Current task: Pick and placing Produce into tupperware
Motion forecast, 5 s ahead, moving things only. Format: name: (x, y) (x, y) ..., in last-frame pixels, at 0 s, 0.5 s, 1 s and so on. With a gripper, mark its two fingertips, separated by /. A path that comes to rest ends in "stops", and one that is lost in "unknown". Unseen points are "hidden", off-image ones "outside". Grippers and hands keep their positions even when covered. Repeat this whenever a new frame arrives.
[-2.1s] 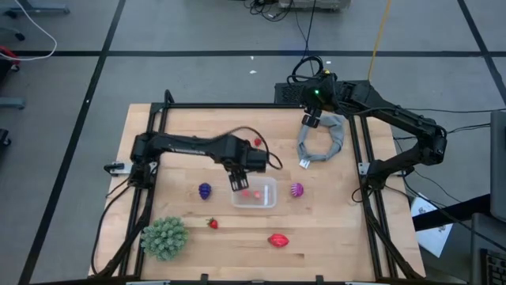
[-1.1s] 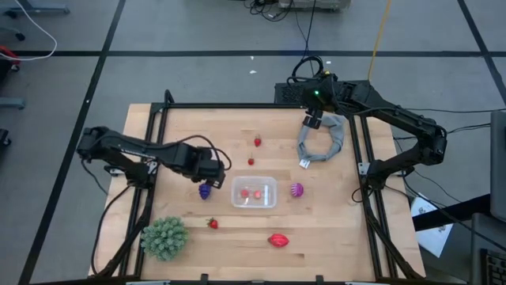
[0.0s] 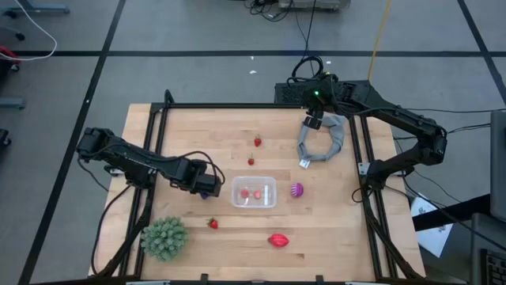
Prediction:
purple toy grapes: (205, 191) (205, 191) (205, 191) (205, 191) (204, 191) (203, 191) (203, 191) (205, 190) (214, 188) (221, 186) hidden
robot's left gripper: (197, 187)/(208, 189) (197, 185)/(208, 188) (199, 187)/(214, 190) (198, 188)/(212, 191) (197, 189)/(212, 192) (198, 188)/(212, 191) (200, 188)/(210, 191) (199, 190)/(210, 193) (210, 187)/(220, 190) (223, 181)/(232, 186) (227, 180)/(236, 186)

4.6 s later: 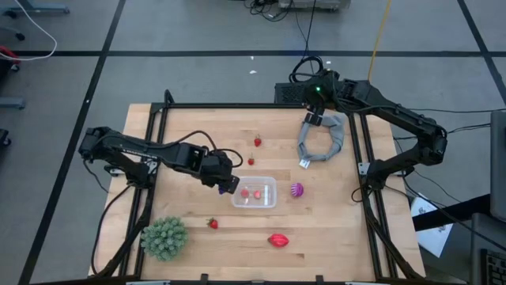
robot's left gripper: (223, 182)/(232, 186) (232, 179)/(240, 185) (233, 168)/(241, 176) (242, 171)/(247, 182) (247, 178)/(250, 190) (254, 185)/(256, 197) (255, 189)/(257, 201) (256, 189)/(258, 201) (250, 186)/(253, 196) (253, 187)/(256, 198) (252, 188)/(256, 201)

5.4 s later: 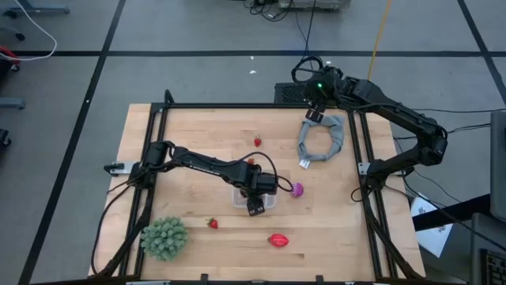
robot's left gripper: (252, 188)/(256, 203) (246, 178)/(251, 193) (233, 177)/(237, 195) (222, 186)/(228, 202) (199, 209)/(213, 218) (202, 209)/(218, 213) (202, 217)/(219, 218) (204, 219)/(220, 222) (204, 222)/(219, 225) (205, 222)/(220, 225) (208, 222)/(218, 224)

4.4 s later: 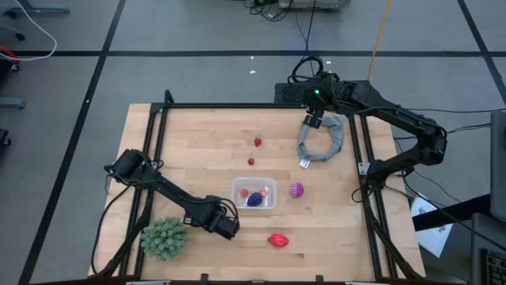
robot's left gripper: (205, 222)/(220, 225) (208, 222)/(218, 224) (210, 222)/(217, 224) (210, 222)/(216, 224) (212, 212)/(219, 214) (223, 194)/(229, 197) (239, 182)/(244, 186) (240, 184)/(244, 189) (242, 189)/(246, 194) (242, 192)/(246, 197) (241, 194)/(245, 199)

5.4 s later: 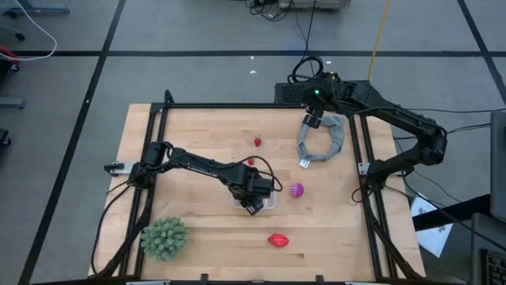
robot's left gripper: (241, 194)/(245, 199) (241, 195)/(245, 200) (242, 192)/(249, 201) (238, 167)/(245, 178) (236, 133)/(243, 145) (233, 110)/(241, 119) (235, 111)/(244, 119) (246, 131)/(255, 136) (256, 136)/(265, 141) (251, 137)/(260, 142) (257, 128)/(266, 133)
robot's right gripper: (308, 103)/(312, 94) (308, 103)/(312, 94) (308, 103)/(312, 94) (308, 103)/(312, 94) (310, 105)/(315, 96) (311, 97)/(316, 89) (314, 94)/(319, 86) stops

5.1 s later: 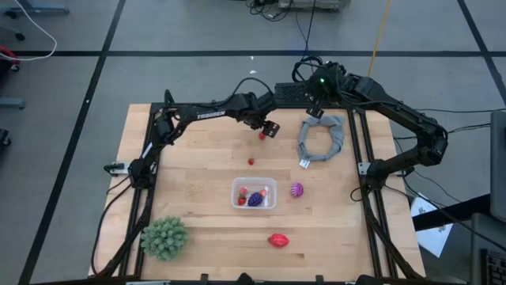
robot's left gripper: (258, 124)/(267, 130) (260, 128)/(269, 132) (258, 127)/(267, 132) (256, 129)/(265, 134) (258, 131)/(266, 135) (261, 133)/(266, 136) (257, 135)/(262, 138) (261, 125)/(265, 128) (219, 93)/(226, 97) (188, 97)/(196, 99) (172, 99)/(179, 101)
robot's right gripper: (313, 92)/(317, 84) (313, 92)/(318, 84) (312, 92)/(317, 84) (312, 92)/(317, 84) (312, 92)/(317, 84) (312, 92)/(317, 84) (312, 92)/(317, 84) (312, 92)/(317, 84) (311, 94)/(315, 85) (283, 106)/(286, 96) (261, 120)/(263, 112)

